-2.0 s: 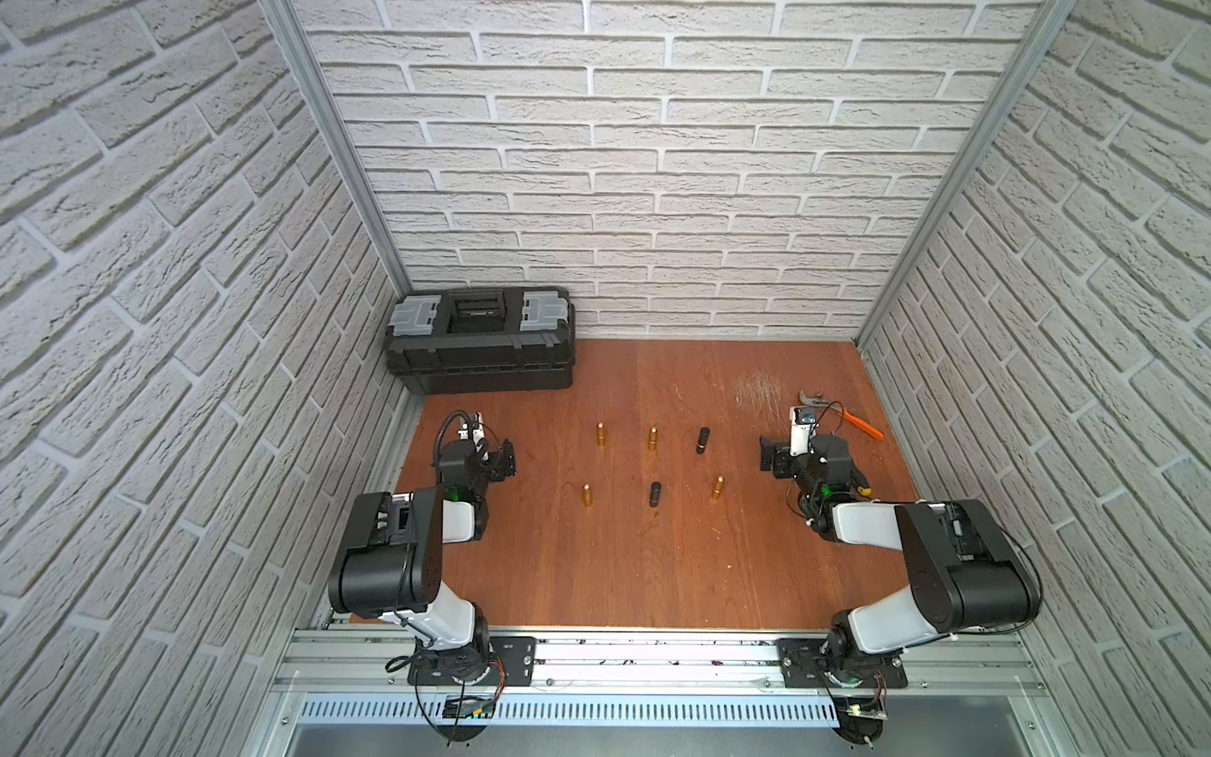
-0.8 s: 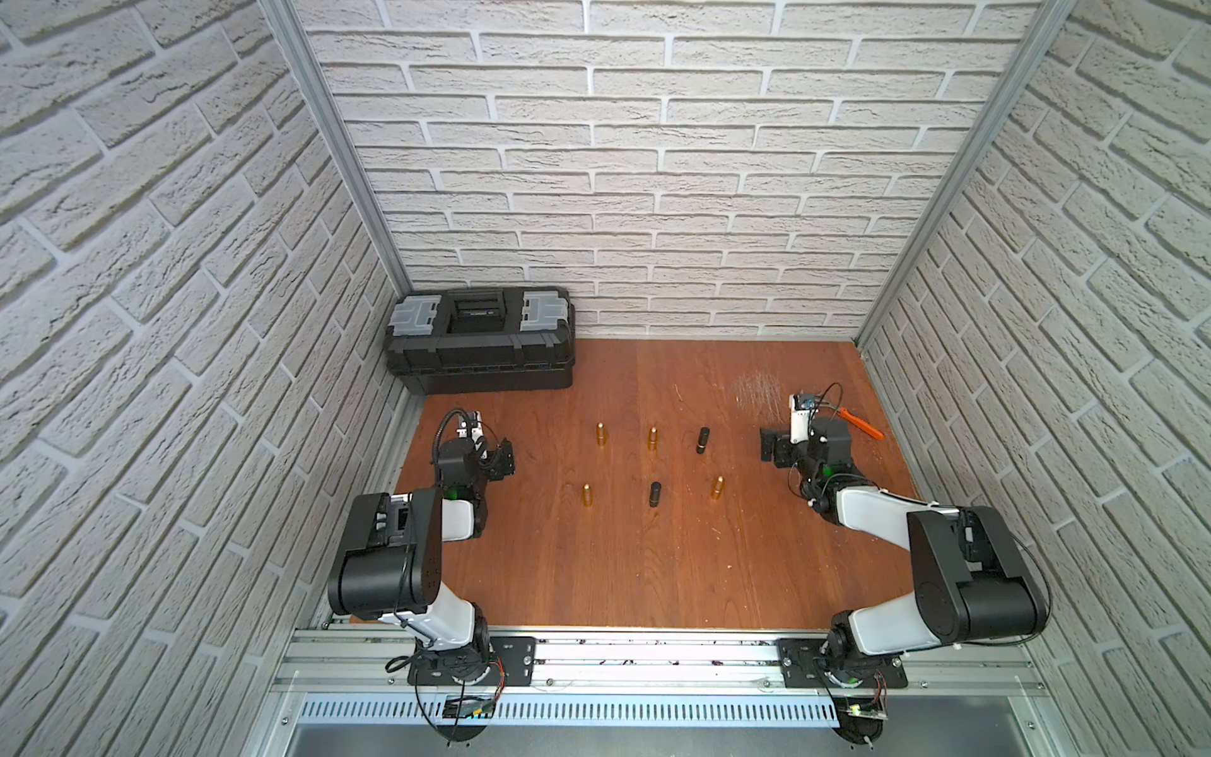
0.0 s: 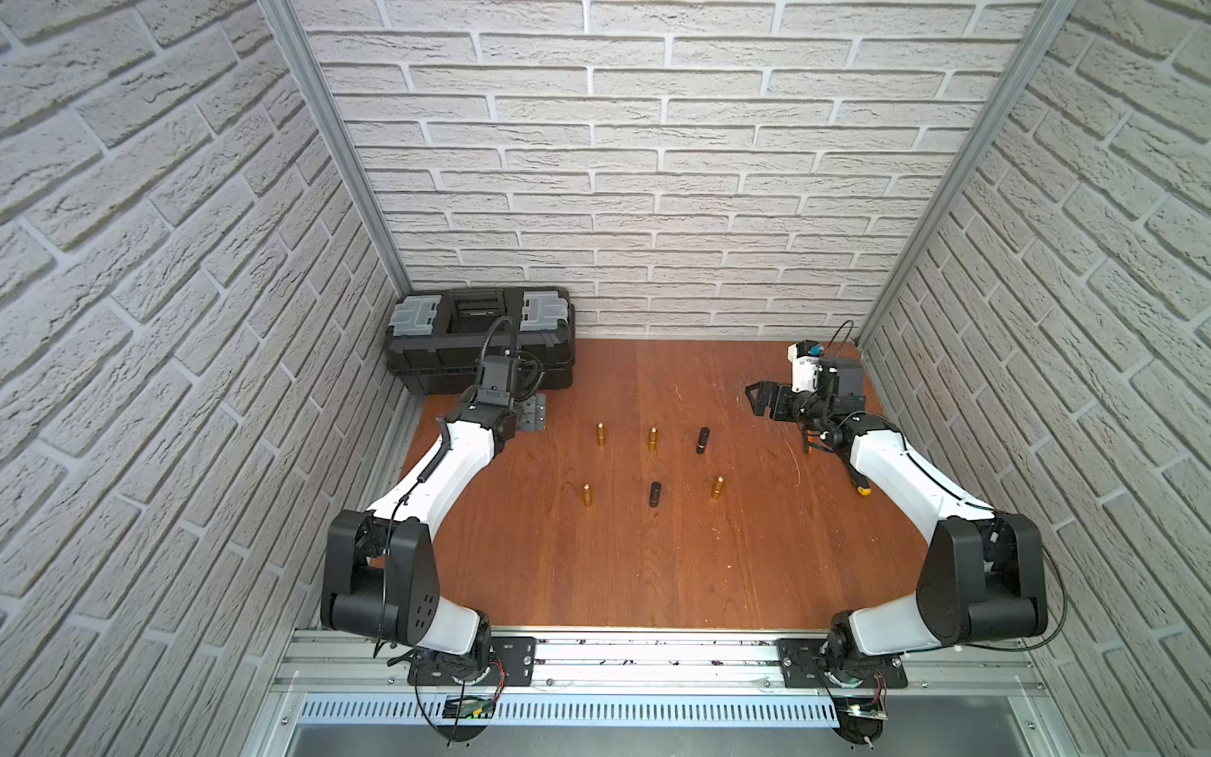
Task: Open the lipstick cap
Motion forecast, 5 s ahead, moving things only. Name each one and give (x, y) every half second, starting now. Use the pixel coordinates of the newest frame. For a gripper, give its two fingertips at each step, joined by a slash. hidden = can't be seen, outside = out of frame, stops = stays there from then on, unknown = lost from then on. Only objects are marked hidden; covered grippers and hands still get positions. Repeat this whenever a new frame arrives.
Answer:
gold lipstick cap: (600, 435) (600, 435) (600, 435) (600, 435) (600, 435) (600, 435) (599, 431) (601, 413) (615, 415) stops
robot's left gripper: (491, 406)/(534, 407) (540, 438)/(576, 443) (573, 425)/(601, 429) (593, 426)/(612, 430) (595, 428)/(610, 431) (596, 430)/(607, 433) (596, 432)/(603, 433) (589, 398)/(596, 398) (602, 410)/(608, 407) stops
robot's right gripper: (746, 391)/(784, 394) (687, 397)/(725, 385) (690, 412)/(729, 395) (698, 421)/(737, 404) (697, 422)/(736, 406) (695, 425)/(734, 410) (695, 426)/(734, 410) (659, 438)/(687, 417) (622, 424)/(638, 401) (614, 431)/(624, 413) (615, 424)/(617, 419)

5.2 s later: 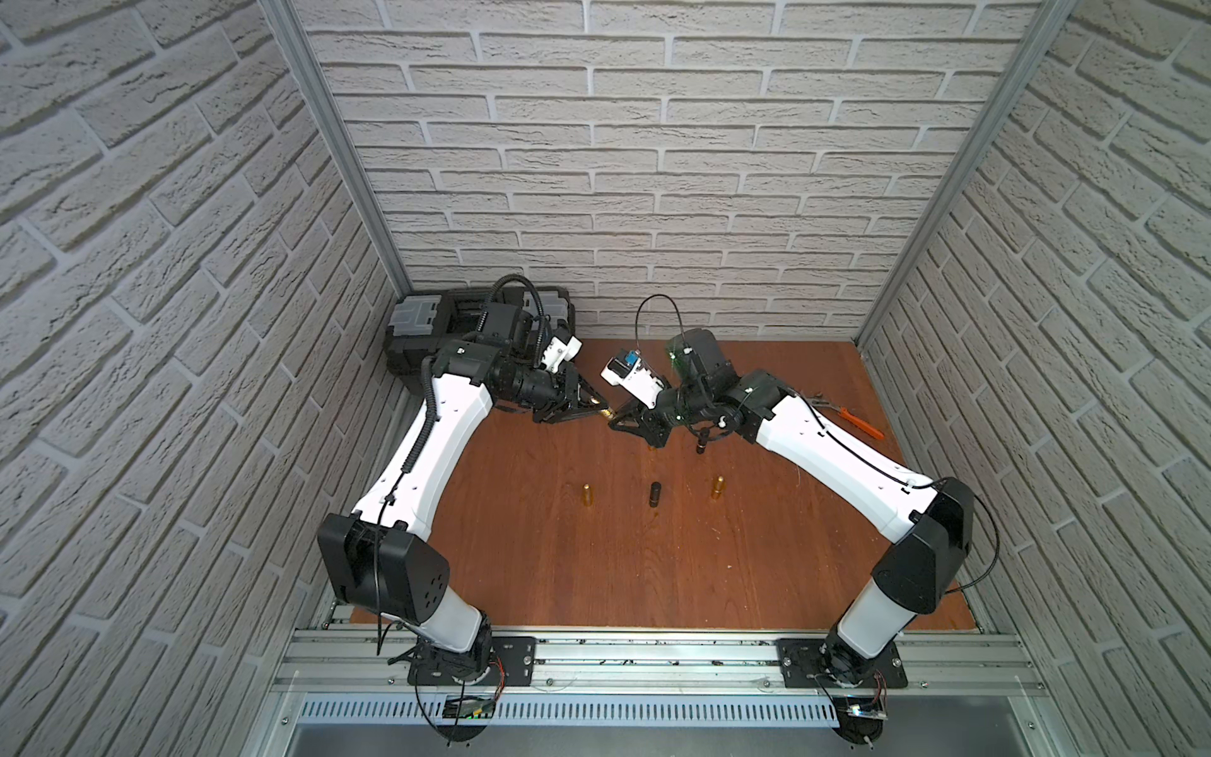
gold lipstick cap: (611, 414) (620, 412) (634, 408) (642, 409) (645, 413) (645, 414) (643, 419) (638, 422) (626, 425) stops
gold lipstick base: (604, 409) hidden hidden hidden hidden hidden hidden (573, 437) stops
robot's left gripper: (600, 409)/(605, 405) (580, 395)/(585, 391) (574, 416)/(581, 415) (571, 430)/(578, 430) (569, 439)/(576, 439) (566, 443)/(579, 443) (561, 437)/(583, 437) (570, 408)/(592, 401) (595, 421)/(614, 414) (603, 428)/(620, 422) (610, 429)/(618, 426)
robot's right gripper: (614, 422)/(617, 418) (625, 432)/(628, 427) (637, 425)/(641, 420) (651, 428)/(655, 423) (652, 428)/(656, 423) (651, 429)/(656, 424) (651, 433)/(655, 428) (647, 436)/(651, 431) (628, 434)/(632, 429) stops

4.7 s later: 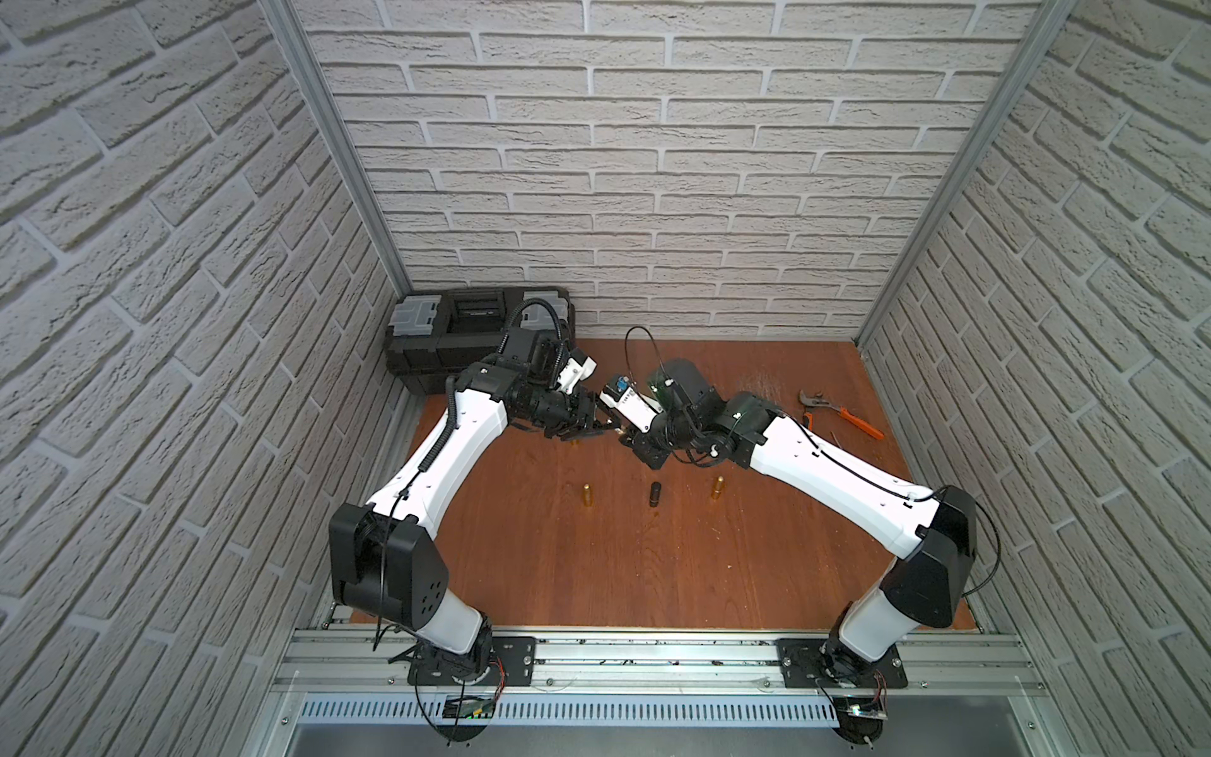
robot's left gripper: (605, 430)/(620, 425) (612, 429)/(617, 427) (613, 428)/(617, 426) (595, 413)/(600, 411) (600, 411)/(606, 411) (608, 425)/(614, 426) (604, 430)/(610, 432) (596, 429)/(610, 432) (593, 424)/(612, 427) (570, 416)/(595, 417) (575, 472)/(600, 475)
robot's right gripper: (623, 439)/(627, 434) (622, 442)/(626, 436) (621, 442)/(627, 434) (634, 430)/(648, 413) (655, 421)/(670, 404) (663, 422)/(680, 405) (662, 423)/(678, 406) (659, 426)/(675, 410) (659, 426)/(674, 410) (658, 425)/(674, 409) (650, 429)/(665, 413)

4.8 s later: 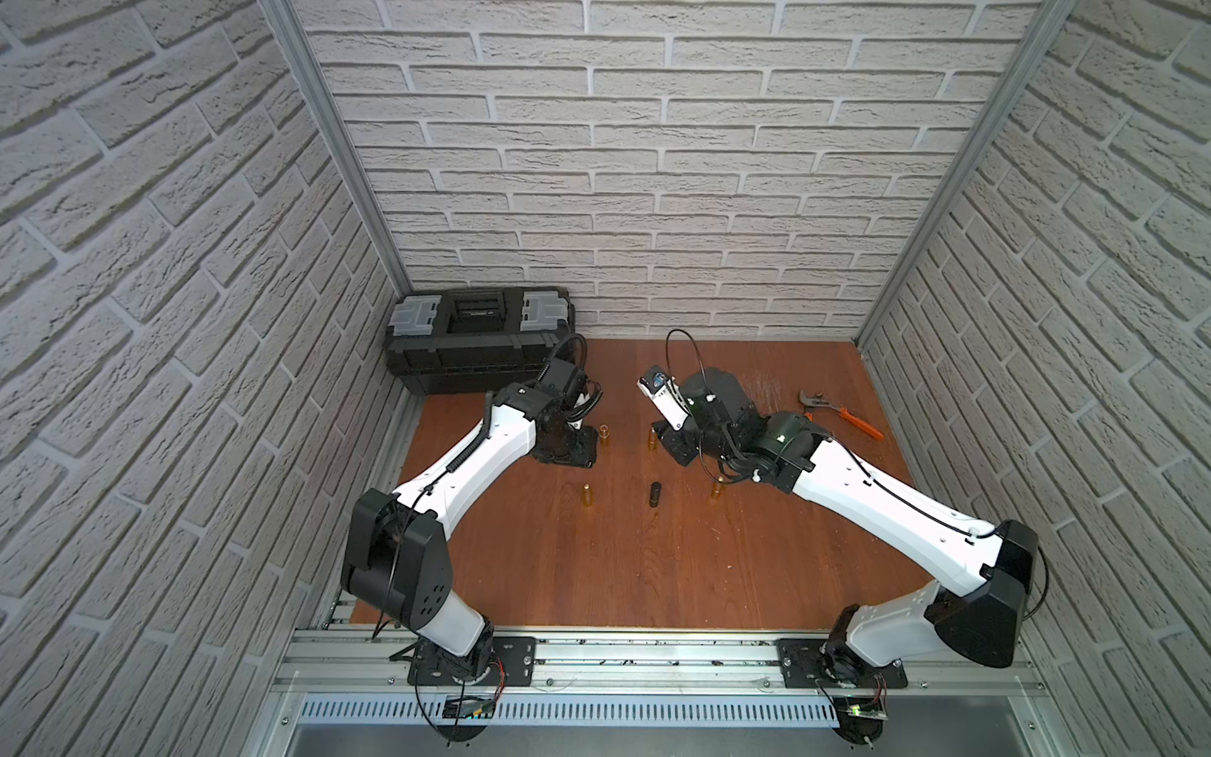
gold lipstick cap: (587, 496) (587, 496) (587, 496) (587, 496) (587, 494) (587, 463) (593, 455) (596, 452) (588, 448) (584, 442) (597, 438)
gold lipstick base: (587, 488) hidden hidden hidden hidden (581, 452) (585, 450) (587, 449) (580, 444) (574, 438) (564, 450)
robot's left gripper: (569, 457)/(594, 460) (581, 483)/(605, 488) (581, 491)/(601, 495) (583, 492)/(595, 495) (582, 491)/(591, 493) (573, 457)/(580, 455) (587, 451)/(592, 448) (585, 449)/(590, 445) (579, 445)/(584, 440) (572, 437)/(576, 432) (555, 431)/(558, 426)
robot's right gripper: (654, 425)/(669, 409) (649, 430)/(663, 414) (648, 430)/(662, 414) (647, 430)/(662, 414) (647, 430)/(662, 414) (634, 445)/(647, 428) (603, 466)/(613, 447) (599, 461)/(603, 453) (597, 457)/(600, 449) (592, 449)/(595, 441) (618, 453)/(622, 446)

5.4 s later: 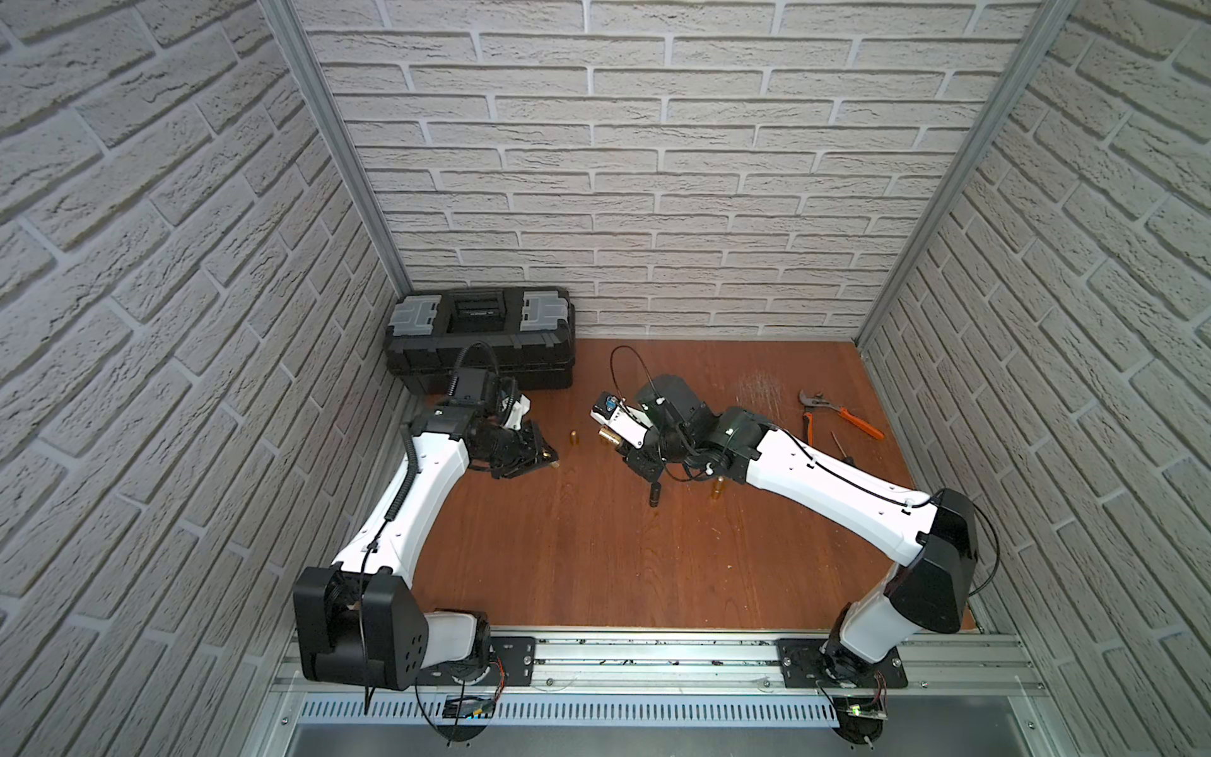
gold lipstick base: (556, 462) hidden hidden hidden hidden hidden (568, 496) stops
robot's left gripper: (550, 461)/(557, 458) (570, 478)/(578, 477) (572, 480)/(580, 480) (573, 487)/(580, 487) (567, 500)/(575, 500) (563, 501)/(574, 502) (559, 485)/(583, 485) (548, 455)/(571, 444) (568, 450)/(584, 435) (581, 453)/(593, 442) (584, 448)/(592, 441)

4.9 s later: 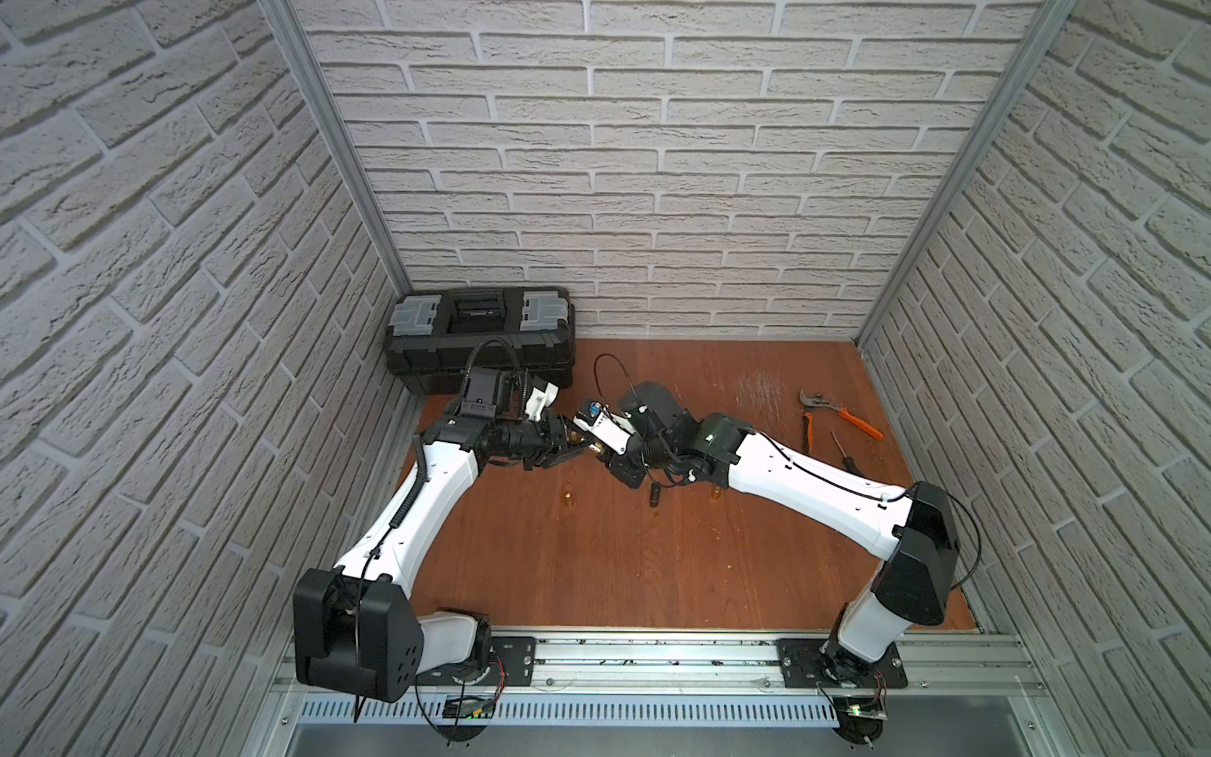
gold lipstick cap: (594, 445) (593, 446) (592, 446) hidden hidden hidden hidden hidden hidden (596, 496) (596, 496)
robot's left gripper: (584, 449)/(593, 441) (587, 447)/(592, 442) (588, 446)/(592, 443) (574, 438)/(579, 435) (593, 456)/(599, 455) (597, 473)/(604, 474) (592, 487)/(599, 489) (593, 491)/(602, 493) (585, 493)/(605, 498) (609, 440)/(634, 444) (635, 431)/(659, 436)
robot's right gripper: (600, 456)/(604, 449) (600, 458)/(604, 451) (598, 459)/(604, 449) (602, 453)/(611, 437) (634, 427)/(648, 410) (643, 434)/(657, 417) (645, 435)/(658, 418) (640, 437)/(654, 421) (640, 437)/(654, 421) (656, 429)/(670, 413) (697, 413)/(716, 397)

